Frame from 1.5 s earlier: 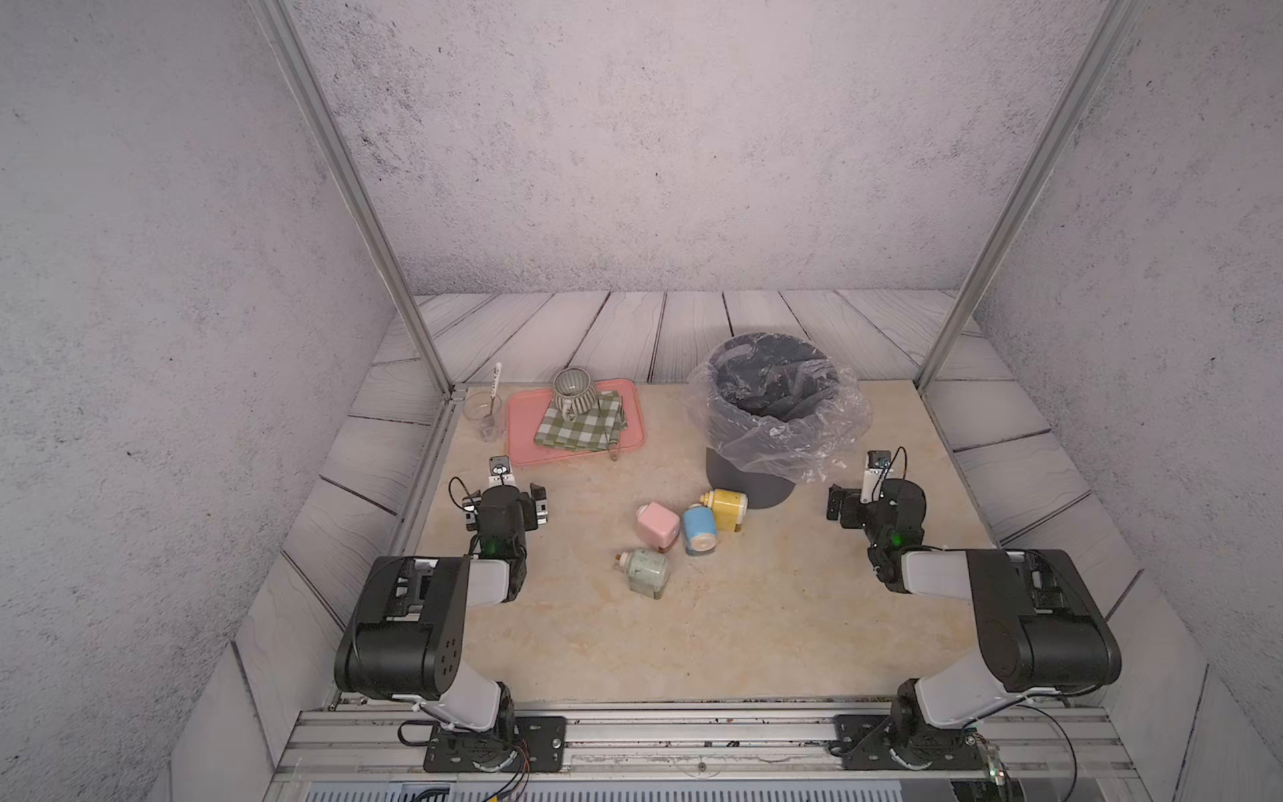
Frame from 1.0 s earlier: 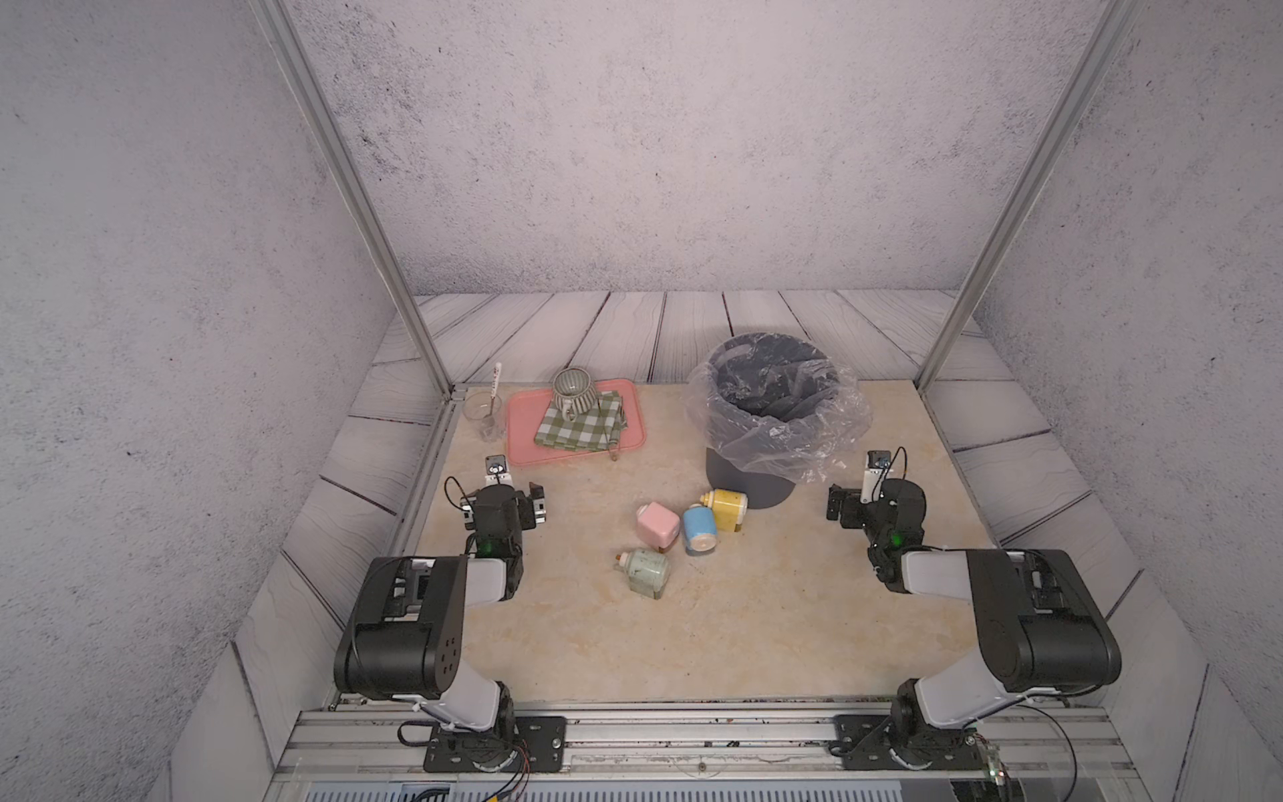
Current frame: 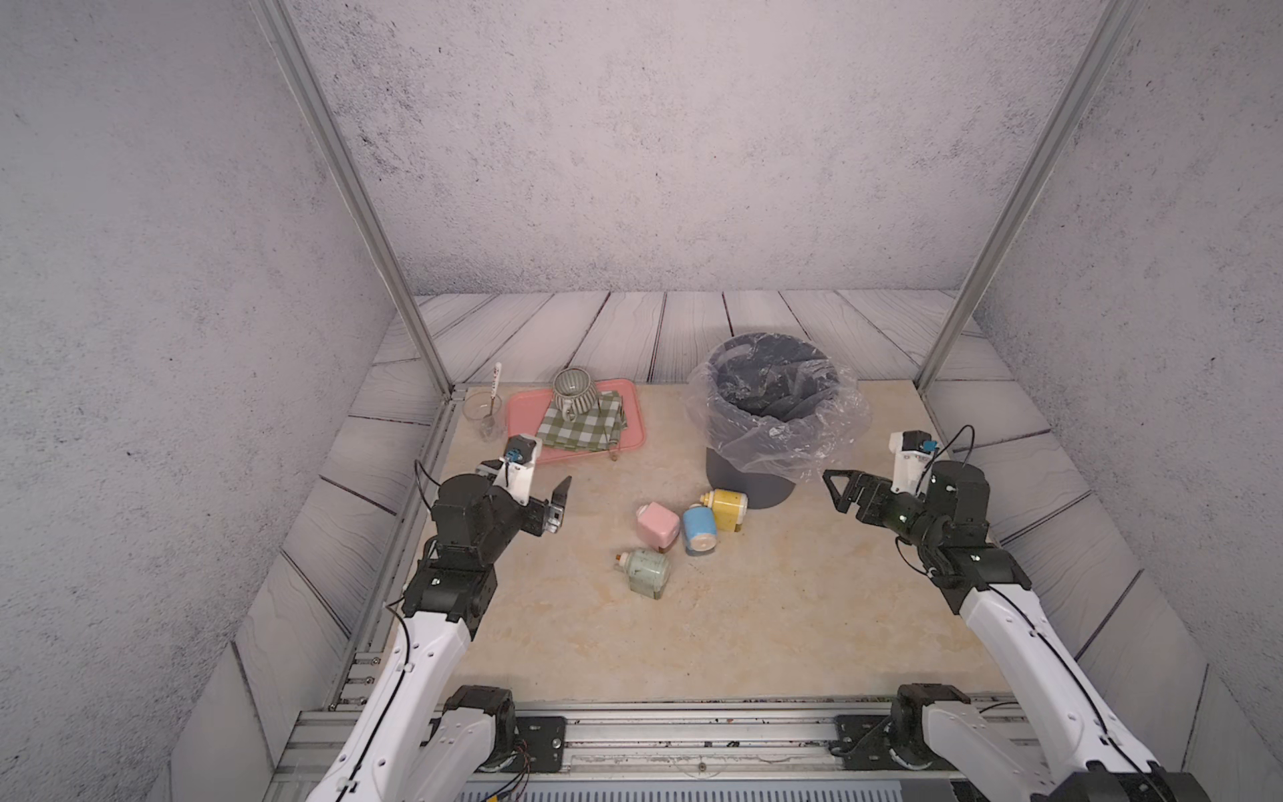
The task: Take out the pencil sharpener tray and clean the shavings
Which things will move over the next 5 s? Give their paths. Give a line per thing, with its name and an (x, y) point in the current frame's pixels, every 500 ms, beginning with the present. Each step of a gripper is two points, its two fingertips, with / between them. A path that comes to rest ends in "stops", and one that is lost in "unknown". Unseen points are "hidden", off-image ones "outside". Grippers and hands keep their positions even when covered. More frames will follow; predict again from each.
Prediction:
left gripper: (569, 479)/(547, 469) (607, 531)/(595, 512) (645, 583)/(644, 555) (654, 587)/(654, 557) (654, 579)/(654, 553) (652, 585)/(655, 557) stops
right gripper: (836, 507)/(824, 473) (840, 544)/(821, 507) (844, 581)/(818, 541) (834, 585)/(808, 545) (816, 579)/(790, 539) stops

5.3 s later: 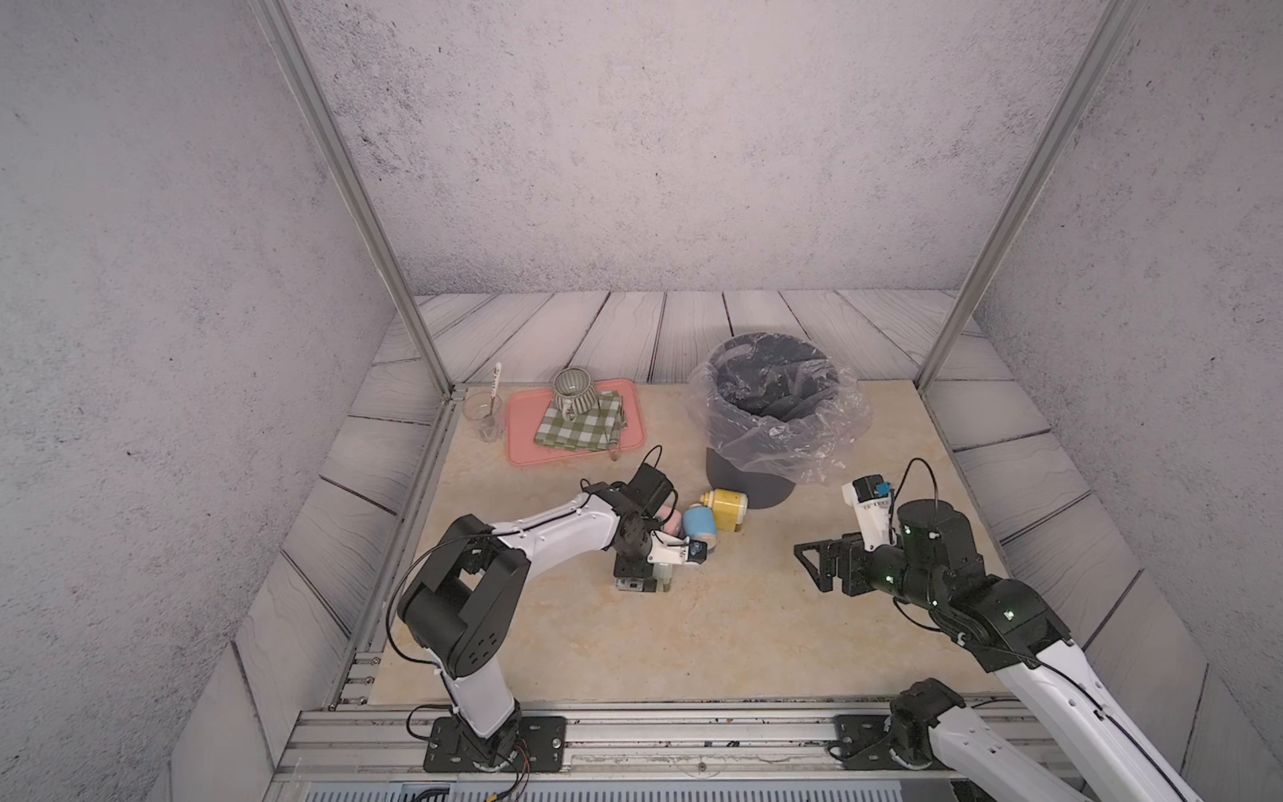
green pencil sharpener: (648, 571) (649, 570) (648, 571) (638, 561) (631, 563) (630, 575) stops
left gripper: (654, 589)/(658, 557) (658, 584)/(660, 556) (655, 585)/(660, 557) (640, 577)/(645, 546) (632, 581)/(636, 546) (632, 597)/(636, 557) stops
right gripper: (818, 587)/(794, 545) (816, 587)/(792, 547) (812, 589)/(786, 549) (759, 576)/(757, 534) (709, 575)/(725, 532) (678, 595)/(697, 545) (669, 607)/(684, 552) (657, 609)/(670, 554) (645, 612)/(655, 555) stops

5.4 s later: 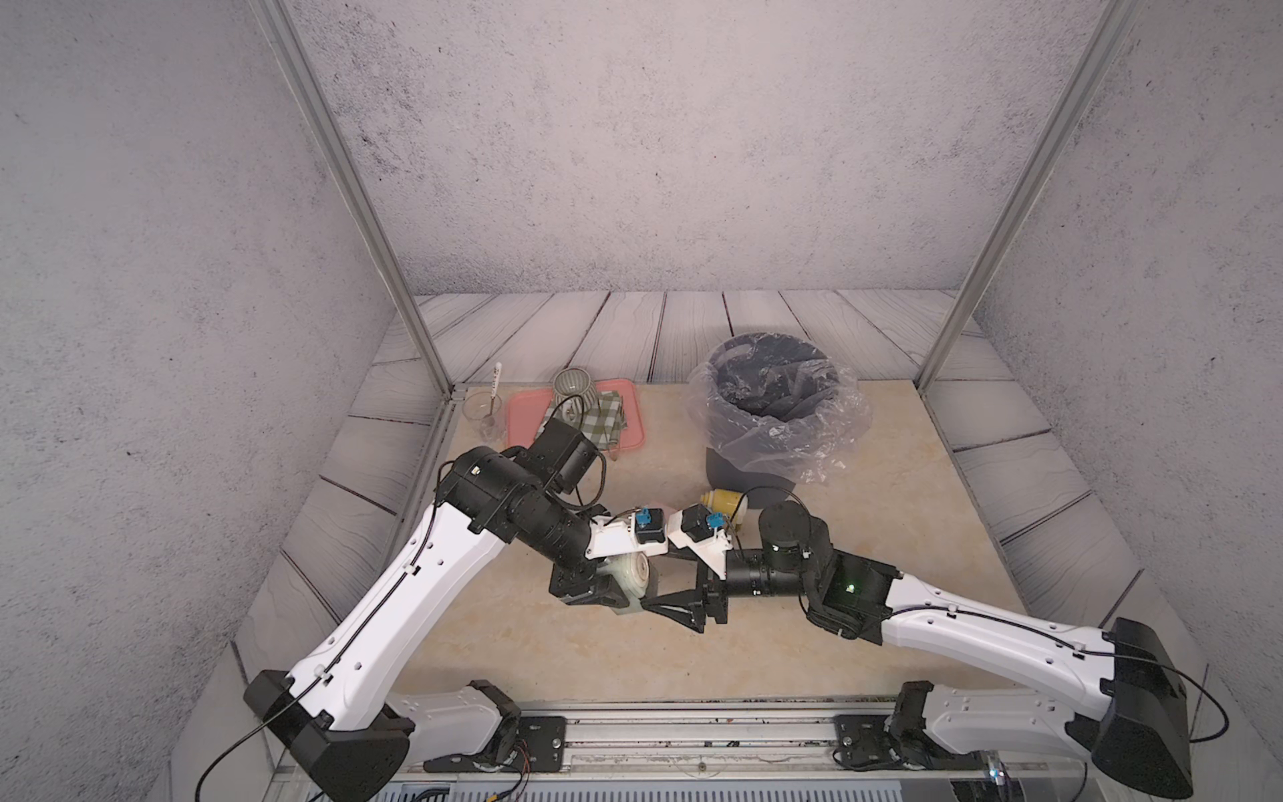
right gripper: (641, 604)/(652, 553) (641, 604)/(649, 559) (645, 597)/(650, 562) (648, 591)/(652, 565) (647, 614)/(655, 558) (642, 630)/(650, 562) (637, 623)/(645, 564) (634, 618)/(641, 565) stops

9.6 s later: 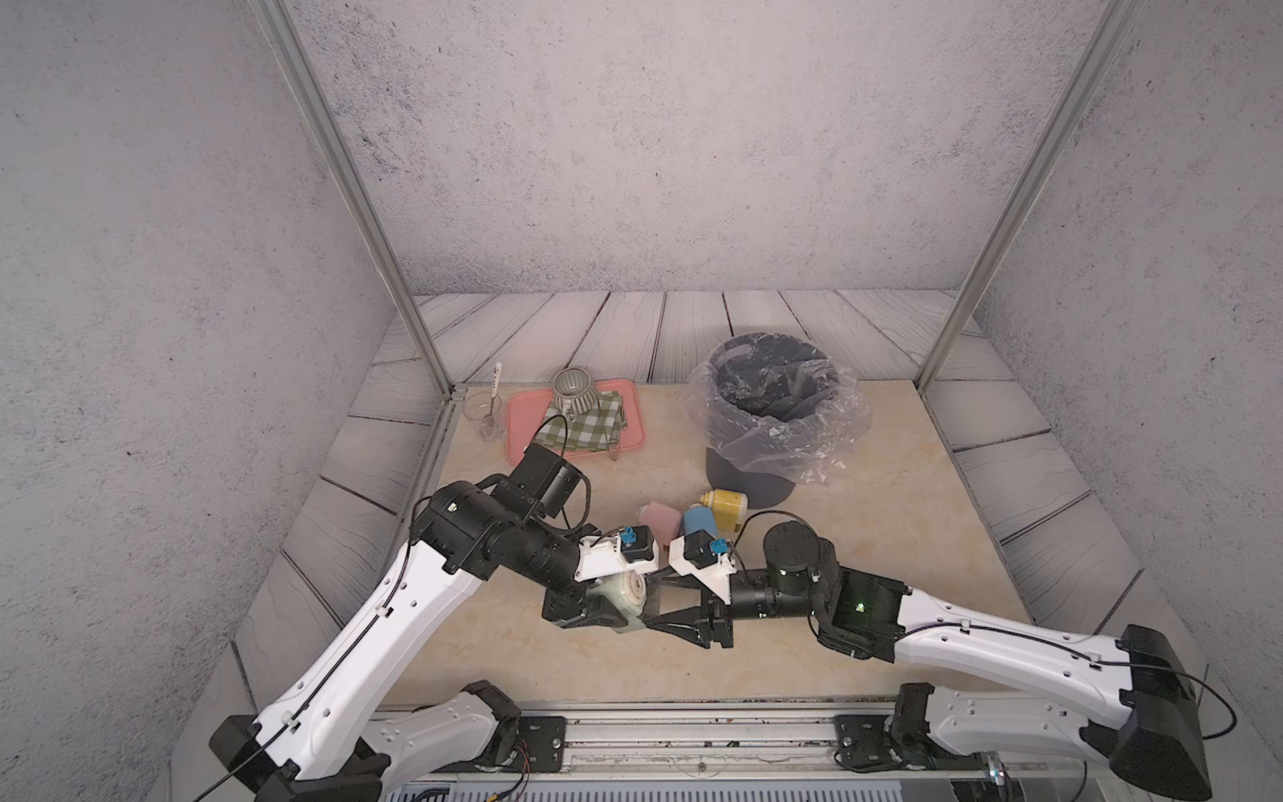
clear plastic shavings tray: (638, 599) (644, 599) (647, 598) (650, 596) (654, 591) (657, 585) (683, 539) (730, 403) (790, 327) (794, 343) (796, 371)
right gripper: (648, 622)/(655, 579) (654, 622)/(664, 579) (658, 620)/(666, 577) (663, 618)/(669, 574) (666, 613)/(673, 570) (669, 608)/(677, 565) (684, 563)/(695, 520) (716, 421)/(744, 397) (784, 337)/(798, 319) (788, 353)/(794, 327) (800, 385)/(798, 357)

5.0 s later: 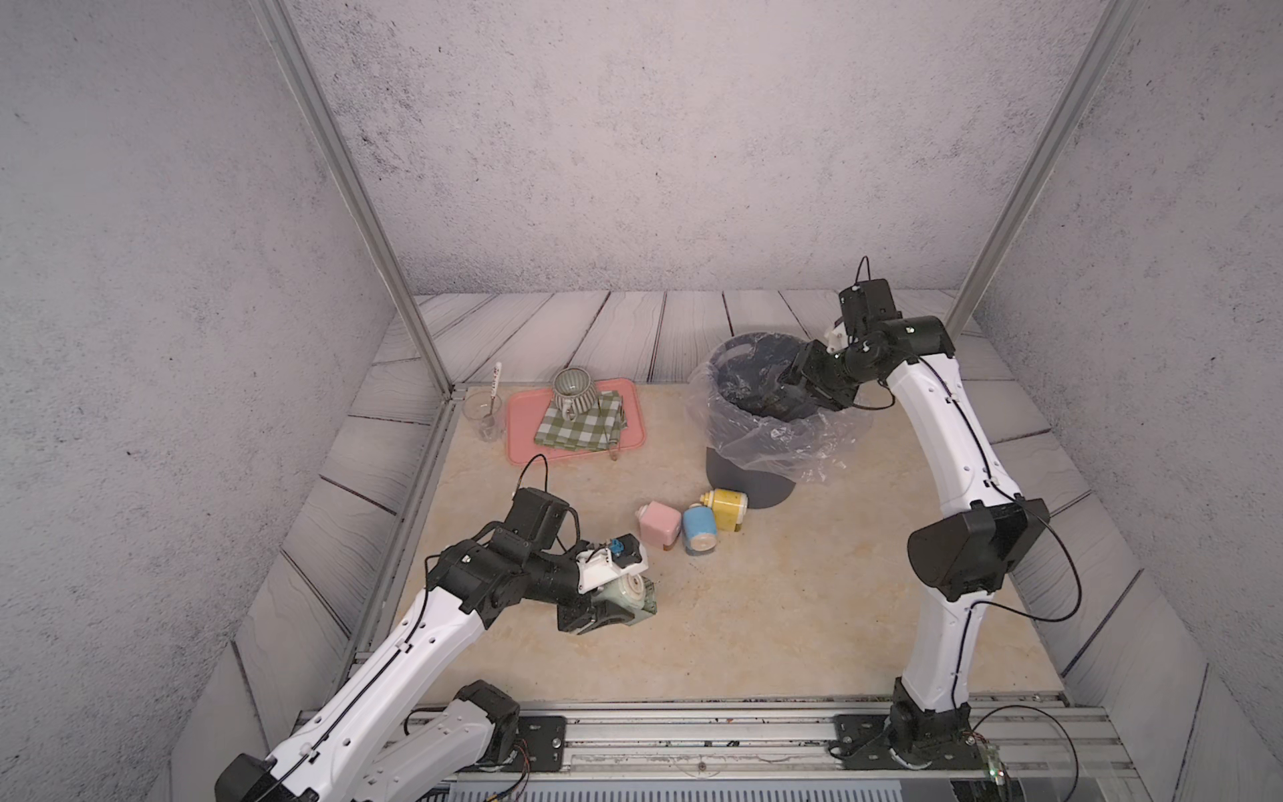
clear plastic shavings tray: (796, 371) (791, 372) (786, 375) (781, 381) (787, 369) (793, 358) (792, 351) (794, 361) (786, 363) (780, 420) (774, 477)
right gripper: (800, 385)/(798, 357) (799, 392)/(800, 354) (795, 399)/(800, 354) (784, 405)/(795, 365) (793, 395)/(800, 354) (802, 385)/(806, 343) (802, 377)/(804, 337) (806, 387)/(808, 345) (796, 387)/(800, 343) (792, 446)/(798, 401) (787, 506)/(796, 459)

